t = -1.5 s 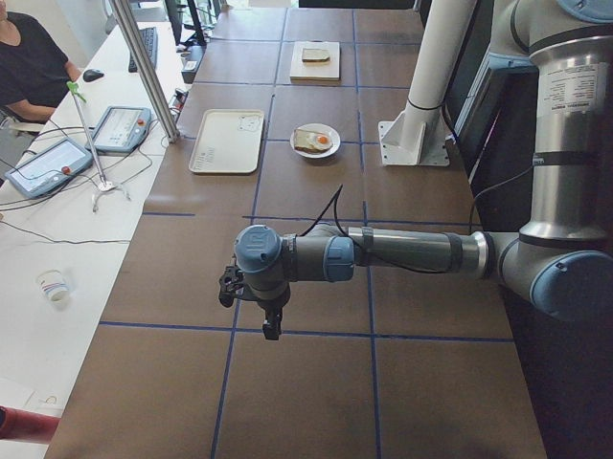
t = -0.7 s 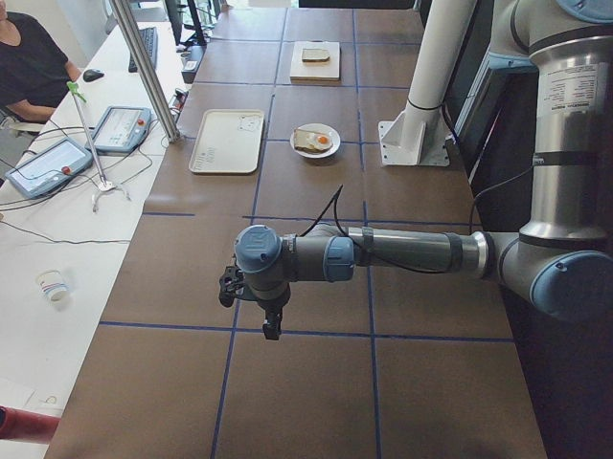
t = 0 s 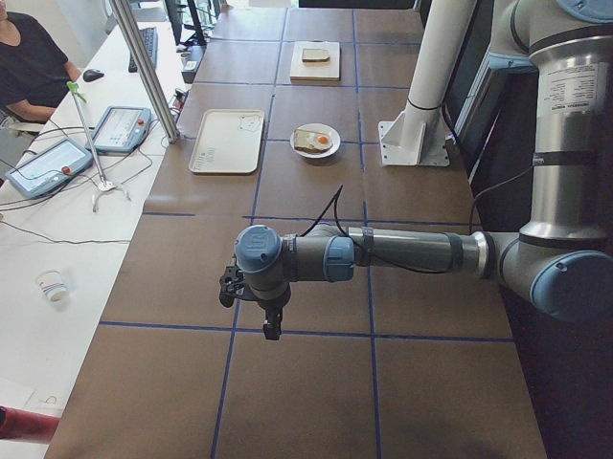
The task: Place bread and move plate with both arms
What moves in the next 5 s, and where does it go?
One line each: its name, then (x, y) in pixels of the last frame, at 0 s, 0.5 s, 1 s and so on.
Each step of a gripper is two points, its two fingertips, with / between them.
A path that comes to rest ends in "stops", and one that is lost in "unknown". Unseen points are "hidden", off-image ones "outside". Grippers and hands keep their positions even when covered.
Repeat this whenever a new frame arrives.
robot's left gripper: (278, 333)/(283, 298) (278, 332)/(283, 297) (277, 329)/(282, 295) (277, 325)/(283, 291) (277, 322)/(283, 288) stops
robot's right gripper: (313, 3)/outside (311, 2)/outside (306, 3)/outside (310, 15)/(312, 9) (314, 36)/(316, 30) (316, 48)/(318, 41) (314, 53)/(316, 47) (316, 55)/(317, 48) (317, 55)/(318, 49) stops

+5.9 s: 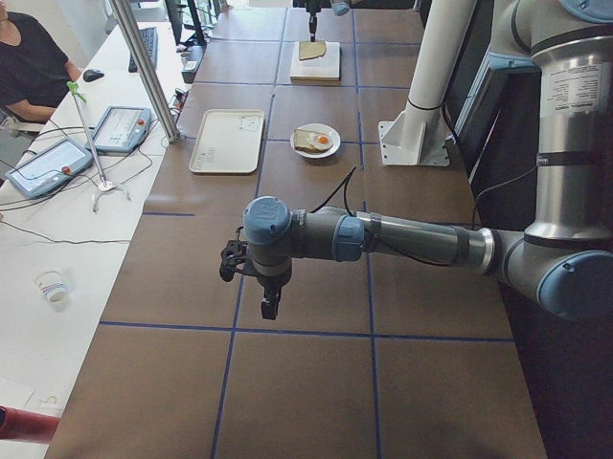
plain bread slice: (312, 50) (305, 60) (298, 70) (291, 81) (303, 107) (312, 126) (313, 130) (314, 133) stops
robot's left gripper: (274, 313)/(281, 280) (274, 313)/(281, 279) (274, 314)/(281, 280) (275, 316)/(282, 282) (276, 319)/(282, 285) (276, 320)/(282, 286) (276, 320)/(282, 285) (276, 319)/(282, 285) (272, 310)/(279, 277) (265, 270)/(273, 241) (271, 221)/(273, 193)
robot's right gripper: (313, 43)/(313, 43) (295, 36)/(295, 37) (283, 43)/(283, 43) (296, 75)/(296, 75) (313, 104)/(313, 104) (318, 120)/(318, 120) (319, 124)/(319, 124) (319, 125)/(318, 125) (311, 115)/(309, 115) (297, 95)/(297, 89) (299, 74)/(296, 65)

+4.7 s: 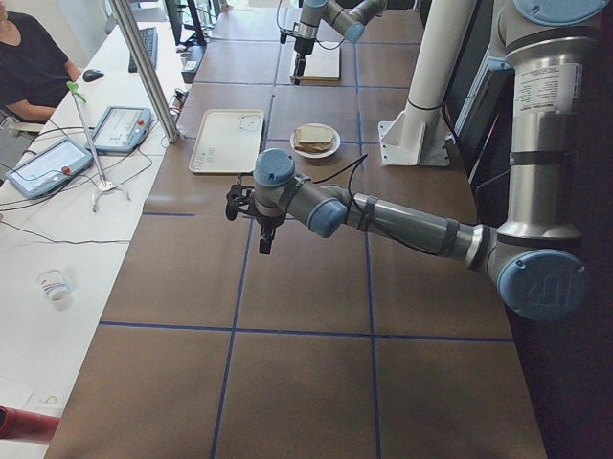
plain bread slice: (314, 135) (314, 135) (314, 135) (314, 135) (314, 135) (314, 135) (314, 135) (314, 135) (313, 134) (312, 133) (301, 125)
white round plate: (315, 141) (315, 141) (315, 141) (315, 141) (315, 141) (315, 141) (315, 141) (315, 141) (315, 140) (313, 138) (305, 129)
bread slice with fried egg: (312, 141) (312, 141) (312, 141) (312, 141) (312, 141) (312, 141) (312, 141) (312, 141) (312, 140) (310, 139) (300, 131)
robot's left gripper: (267, 249)/(272, 221) (272, 208)/(272, 182) (285, 186)/(282, 162) (307, 165)/(303, 147) (312, 156)/(309, 142) (313, 161)/(310, 148) (317, 163)/(314, 150) (319, 160)/(317, 149) (321, 159)/(319, 149) (321, 154)/(319, 150) (318, 145)/(318, 144)
robot's right gripper: (298, 86)/(297, 79) (299, 68)/(296, 58) (301, 52)/(297, 43) (303, 42)/(299, 33) stops

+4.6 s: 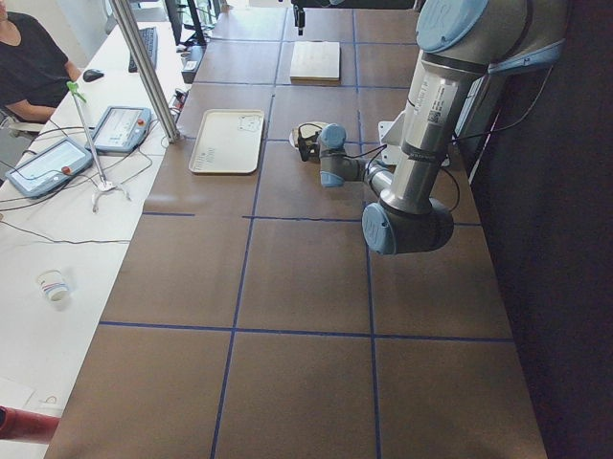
plain bread slice: (311, 133) (299, 124) (286, 115) (255, 112) (239, 121) (223, 130) stops
white round plate: (313, 138) (303, 128) (292, 118) (260, 117) (243, 127) (227, 137) stops
bread slice with fried egg: (310, 139) (299, 130) (286, 121) (254, 119) (238, 127) (223, 136) stops
robot's left gripper: (320, 153)/(320, 150) (317, 143)/(317, 142) (303, 129)/(303, 128) (274, 126)/(274, 125) (246, 137)/(245, 136) (240, 144)/(239, 143) (243, 153)/(236, 143) (244, 162)/(232, 143) (239, 192)/(233, 171) (228, 238)/(229, 214) (228, 289)/(234, 261)
robot's right gripper: (302, 38)/(299, 30) (301, 37)/(298, 28) (299, 35)/(297, 26) (299, 31)/(297, 22) (305, 20)/(302, 12) (310, 10)/(307, 2) (312, 9)/(309, 2) (312, 10)/(310, 3) (314, 9)/(313, 1) stops

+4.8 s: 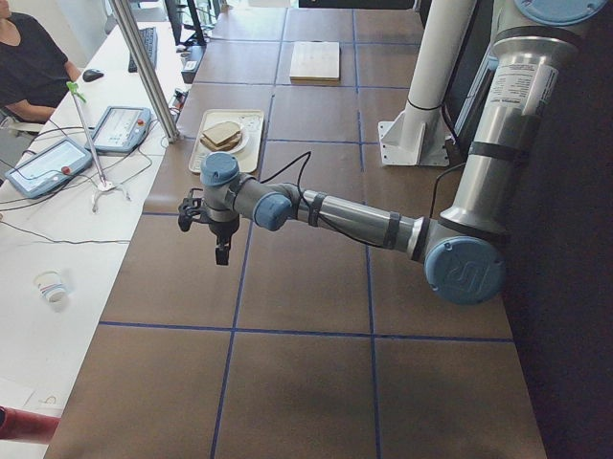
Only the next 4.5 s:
robot's left gripper: (226, 273)/(231, 246) (246, 318)/(253, 286) (270, 337)/(276, 303) (269, 340)/(276, 305) (268, 349)/(275, 314) stops

